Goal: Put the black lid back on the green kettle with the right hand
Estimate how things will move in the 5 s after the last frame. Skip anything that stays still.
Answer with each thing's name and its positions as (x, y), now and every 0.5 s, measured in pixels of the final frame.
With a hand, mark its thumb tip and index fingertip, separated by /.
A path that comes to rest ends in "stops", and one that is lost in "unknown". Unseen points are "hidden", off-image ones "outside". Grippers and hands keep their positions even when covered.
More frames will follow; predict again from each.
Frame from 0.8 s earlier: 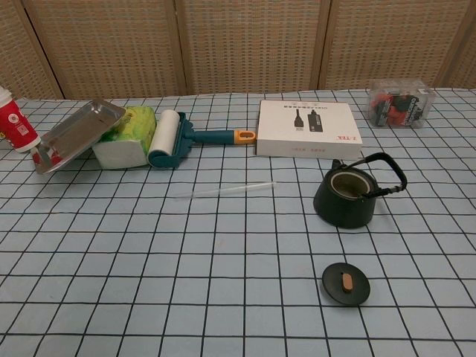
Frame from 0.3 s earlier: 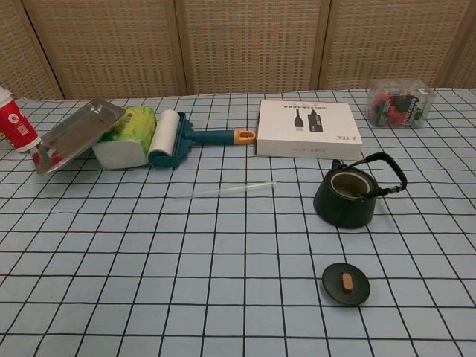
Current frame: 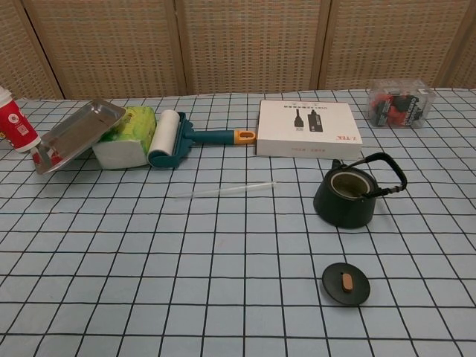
black lid with wooden knob: (346, 284) (346, 284) (346, 284) (346, 284) (346, 284) (346, 284) (346, 284) (347, 286) (344, 275) (360, 200) (367, 162)
right robot hand: outside outside (475, 201)/(446, 120) (408, 284)/(354, 213) (389, 295)/(341, 230) (374, 307)/(330, 246) (370, 313)/(329, 255) (364, 311)/(332, 262) (358, 297)/(329, 253) (371, 223)/(348, 178) (376, 183)/(357, 144)

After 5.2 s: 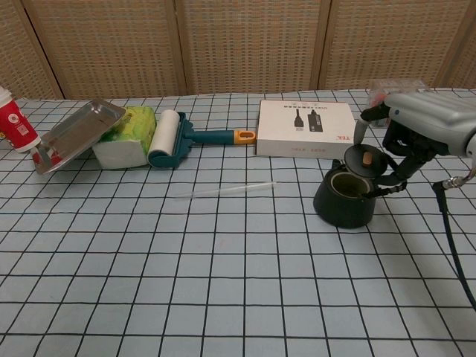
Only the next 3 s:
black lid with wooden knob: (366, 161) (358, 174) (355, 177) (352, 181) stops
right robot hand: (374, 181)/(357, 144) (367, 193)/(352, 158) (365, 196)/(347, 160) (364, 191)/(340, 148) (382, 190)/(352, 134) (435, 196)/(399, 113) outside

